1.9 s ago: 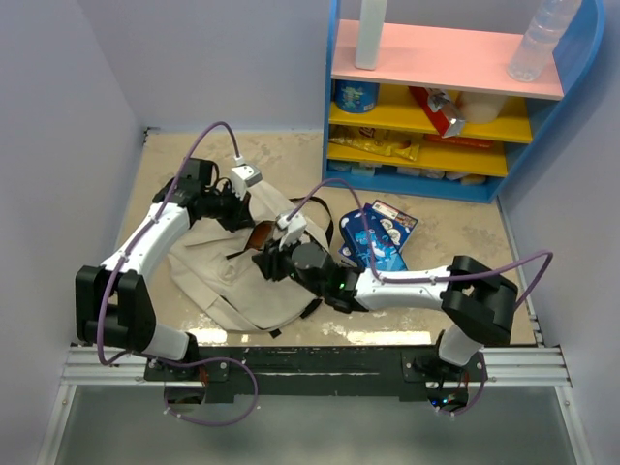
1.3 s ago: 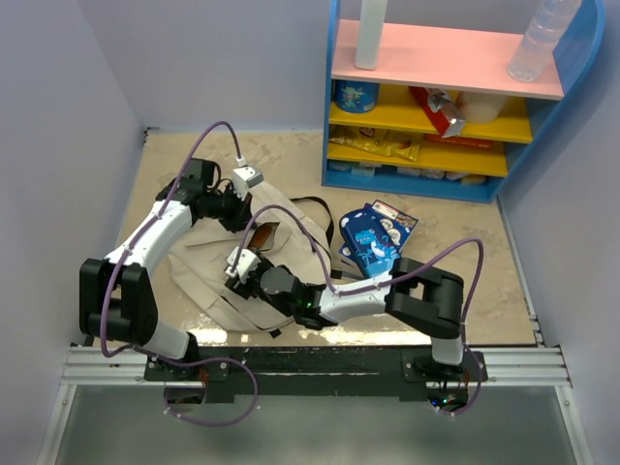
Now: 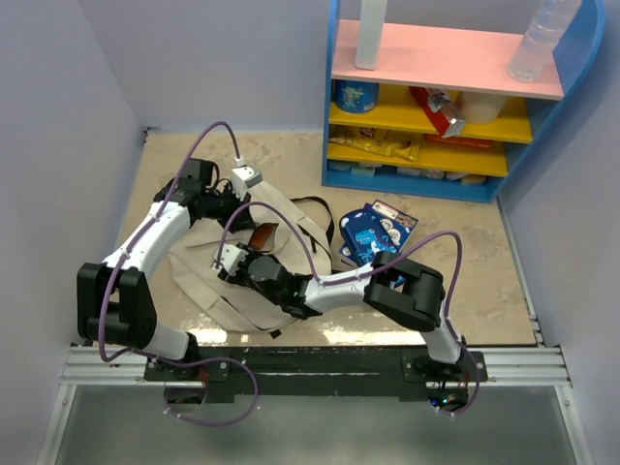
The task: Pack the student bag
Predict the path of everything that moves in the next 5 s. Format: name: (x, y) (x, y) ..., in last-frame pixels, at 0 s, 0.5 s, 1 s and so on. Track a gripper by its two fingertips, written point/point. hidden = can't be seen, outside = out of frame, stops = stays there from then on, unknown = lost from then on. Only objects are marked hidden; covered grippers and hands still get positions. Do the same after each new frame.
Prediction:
beige backpack: (248, 257) (248, 257) (248, 257) (259, 240) (257, 240) (254, 242) (254, 242) (254, 242) (249, 242) (242, 240) (242, 242)
robot's left gripper: (254, 225)/(254, 225) (253, 224)/(255, 226) (189, 180)/(214, 193) (212, 241)/(222, 258) (220, 236)/(232, 262) (228, 244)/(233, 256) (233, 251)/(233, 252) (231, 249)/(231, 250) (222, 248)/(223, 249) (207, 234)/(215, 245) (251, 222)/(257, 237)
robot's right gripper: (228, 261)/(236, 248) (232, 251)/(232, 251) (236, 251)/(236, 251) (239, 221)/(239, 221) (233, 224)/(233, 224) (230, 227)/(230, 227) (246, 218)/(246, 218) (278, 196)/(278, 196) (285, 195)/(290, 194) (294, 200)/(308, 198) (290, 234)/(303, 231)

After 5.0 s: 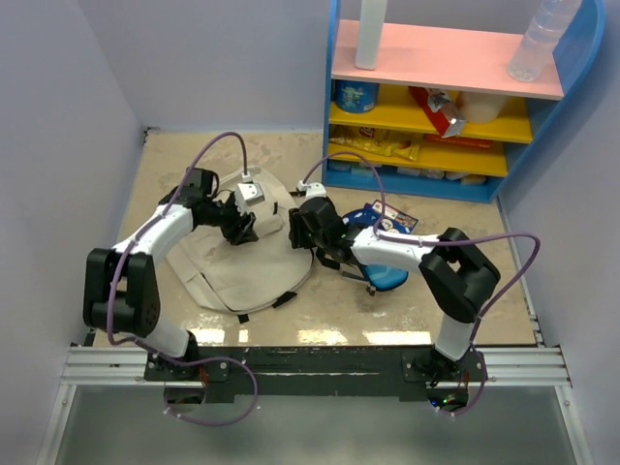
beige backpack: (242, 242) (242, 242) (242, 242) (240, 242) (231, 241) (232, 233) (231, 222) (231, 215) (225, 218) (221, 239) (221, 240)
robot's left gripper: (251, 223)/(257, 238) (252, 220)/(261, 235) (261, 220)/(266, 230) (261, 224)/(262, 225) (247, 222)/(248, 223) (245, 206)/(246, 206) (244, 191)/(245, 191) (241, 184)/(242, 184) (223, 183)/(224, 183) (196, 187)/(215, 189) (264, 174)/(271, 196)
robot's right gripper: (290, 235)/(303, 232) (291, 242)/(302, 240) (297, 244)/(298, 244) (298, 242)/(298, 242) (300, 235)/(300, 235) (311, 243)/(311, 243) (298, 263)/(298, 263) (271, 279)/(271, 279) (277, 256)/(277, 256) (300, 254)/(300, 254) (297, 255)/(297, 255)

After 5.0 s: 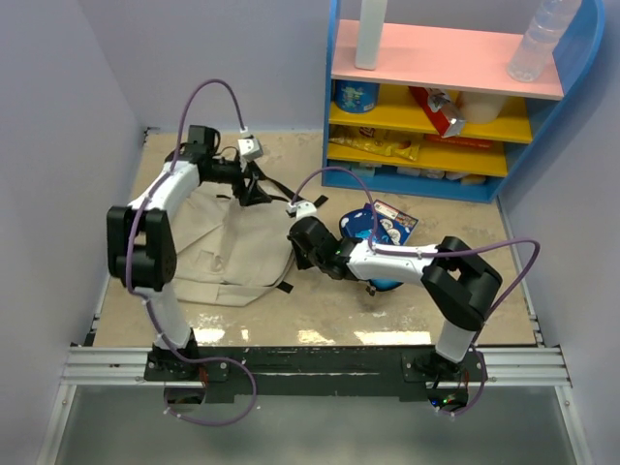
beige backpack: (221, 240) (221, 240) (221, 243) (221, 243) (224, 240) (229, 232) (227, 230) (235, 227) (242, 233) (240, 237) (240, 237)
robot's left gripper: (266, 178)/(271, 200) (286, 187)/(283, 213) (292, 201)/(287, 222) (290, 210)/(287, 219) (289, 208)/(289, 209) (271, 169)/(272, 170) (270, 169)/(271, 170) (272, 158)/(284, 174) (272, 188)/(286, 204) (288, 221)/(292, 226) (283, 213)/(294, 235)
robot's right gripper: (296, 254)/(296, 254) (293, 253)/(293, 253) (293, 255)/(293, 255) (293, 256)/(293, 256) (294, 256)/(294, 256) (295, 259)/(295, 259) (276, 272)/(276, 272) (288, 244)/(288, 244) (280, 257)/(280, 257) (259, 272)/(259, 272) (254, 269)/(254, 269)

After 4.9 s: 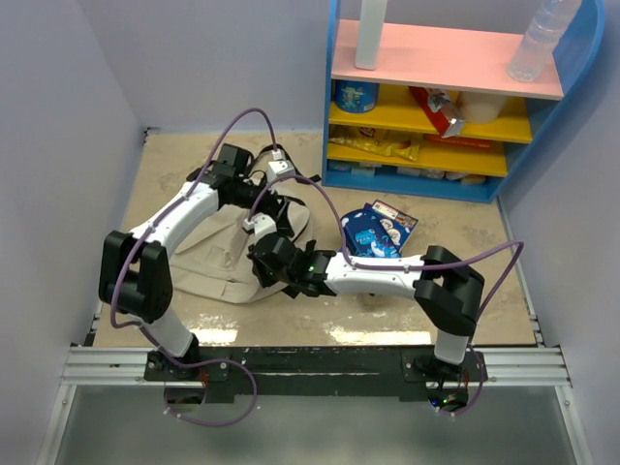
robot's left gripper: (282, 214)/(294, 235) (291, 222)/(298, 246) (299, 223)/(307, 245) (295, 228)/(309, 257) (286, 225)/(301, 249) (289, 238)/(290, 239) (272, 214)/(273, 215) (271, 225)/(271, 226) (268, 225)/(269, 226) (260, 219)/(261, 220) (232, 203)/(233, 204)
robot's right gripper: (255, 270)/(255, 270) (263, 280)/(263, 280) (260, 285)/(276, 272) (310, 263)/(326, 254) (325, 257)/(338, 252) (328, 257)/(335, 254) (310, 261)/(315, 260) (274, 235)/(278, 234) (277, 259)/(280, 258) (278, 273)/(278, 273) (282, 277)/(282, 277)

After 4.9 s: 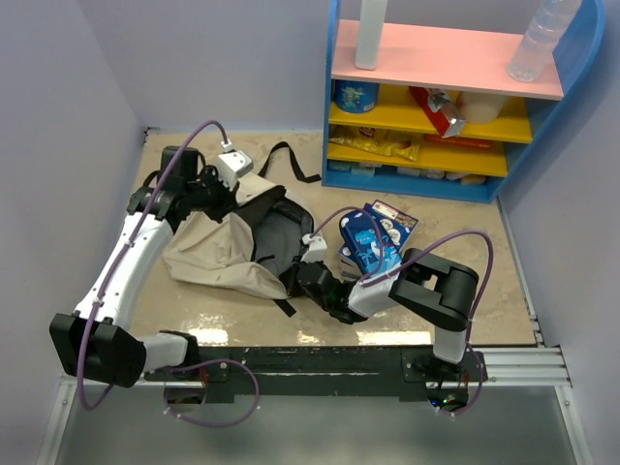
blue patterned pencil case: (373, 250) (373, 250) (373, 250) (373, 250) (373, 250) (372, 249) (364, 244) (355, 242) (315, 251) (281, 236) hidden
robot's left gripper: (235, 204)/(236, 205) (241, 210)/(242, 211) (241, 231)/(242, 232) (242, 231)/(242, 232) (244, 231)/(244, 232) (244, 231)/(245, 232) (244, 231)/(245, 232) (244, 231)/(245, 232) (245, 217)/(245, 218) (247, 234)/(247, 235) (246, 240)/(246, 241)
robot's right gripper: (282, 277)/(282, 277) (277, 274)/(284, 272) (310, 238)/(343, 232) (372, 270)/(402, 278) (372, 276)/(400, 289) (374, 268)/(395, 285) (373, 263)/(383, 273) (371, 262)/(379, 267) (334, 264)/(343, 265) (296, 239)/(306, 241) (258, 211)/(267, 215)

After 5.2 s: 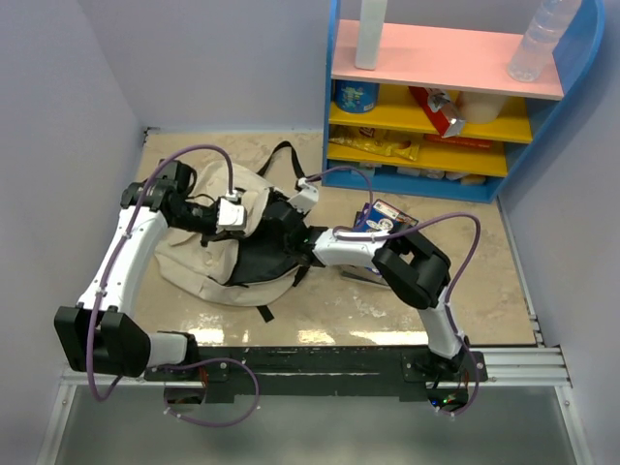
blue illustrated book: (377, 238) (377, 238) (377, 238) (377, 238) (376, 238) (377, 237) (372, 239) (337, 234) (281, 237) (265, 232) hidden
robot's right gripper: (262, 208)/(279, 215) (285, 184)/(315, 195) (387, 202)/(415, 221) (395, 221)/(422, 239) (389, 217)/(410, 235) (401, 218)/(407, 225) (408, 223)/(411, 227) (348, 203)/(352, 205) (290, 205)/(295, 208) (271, 204)/(276, 207) (236, 231)/(241, 234)

